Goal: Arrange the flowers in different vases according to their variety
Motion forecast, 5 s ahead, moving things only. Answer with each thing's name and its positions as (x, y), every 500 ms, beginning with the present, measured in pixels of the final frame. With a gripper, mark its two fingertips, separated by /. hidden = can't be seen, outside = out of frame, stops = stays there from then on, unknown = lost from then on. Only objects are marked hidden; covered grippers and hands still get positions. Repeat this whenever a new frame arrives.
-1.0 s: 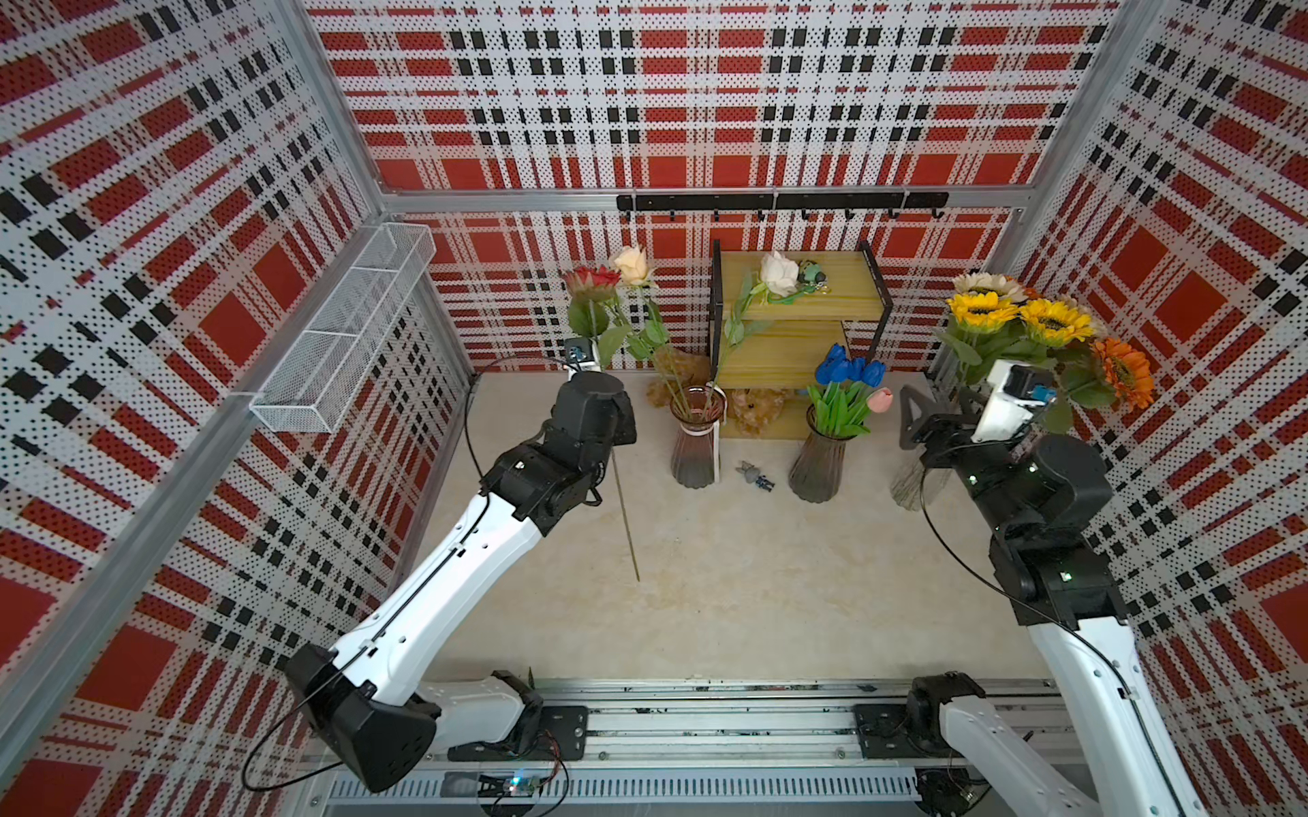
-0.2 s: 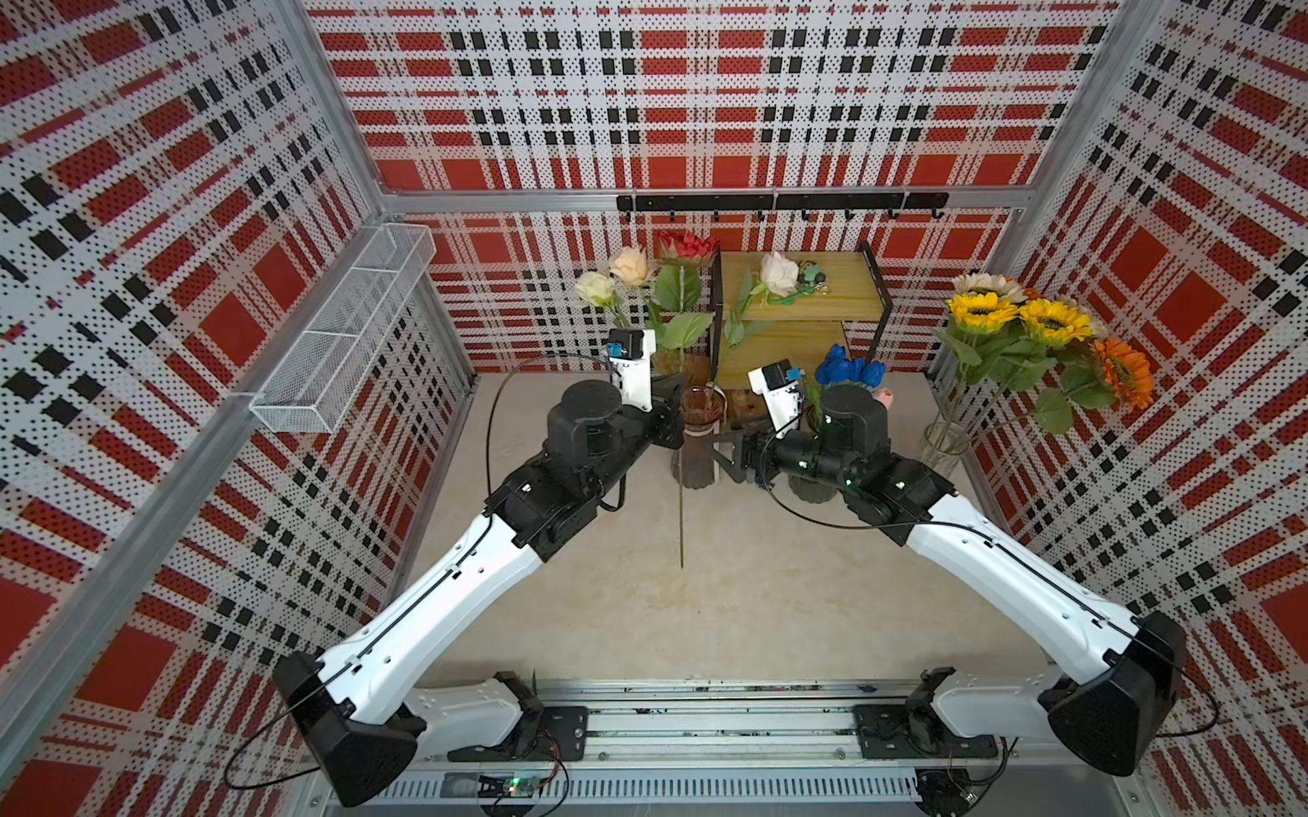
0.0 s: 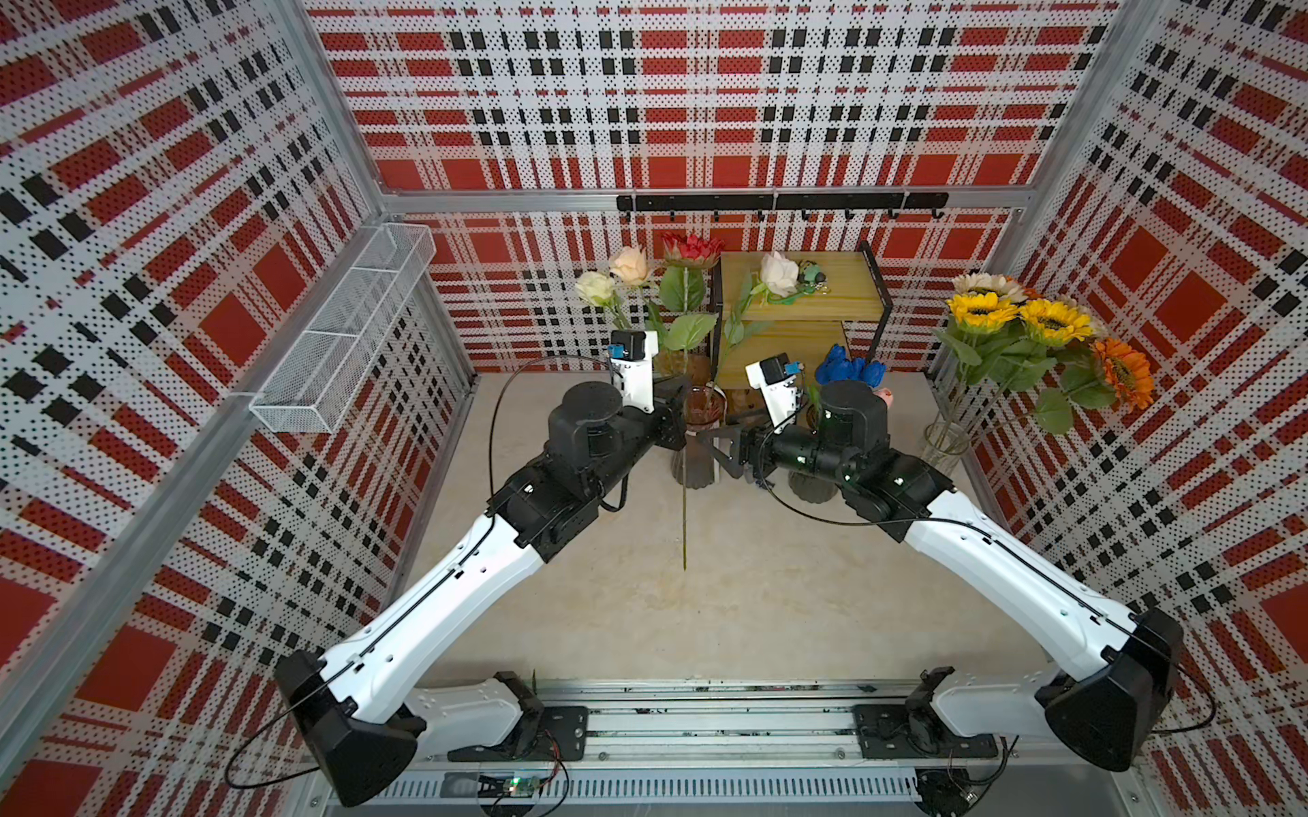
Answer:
red long-stemmed flower: (687, 378) (694, 382) (697, 380) (724, 365) (966, 276) (1014, 276) (1006, 303) (988, 335) (978, 392) stops
robot's left gripper: (686, 379)/(688, 379) (695, 381)/(697, 382) (697, 382)/(699, 383) (601, 363)/(660, 362) (514, 398)/(568, 381) (519, 403)/(572, 387) (516, 411)/(569, 394) (518, 413)/(571, 397) (516, 416)/(570, 400) (504, 430)/(558, 412) (476, 491)/(531, 469)
robot's right gripper: (697, 438)/(725, 421) (684, 426)/(708, 410) (681, 411)/(691, 403) (704, 397)/(706, 396) (926, 317)/(931, 316) (989, 332)/(994, 333) (983, 321)/(989, 321) (967, 355)/(981, 356) (978, 353)/(1056, 368) (981, 415)/(1053, 439) (920, 469)/(976, 491)

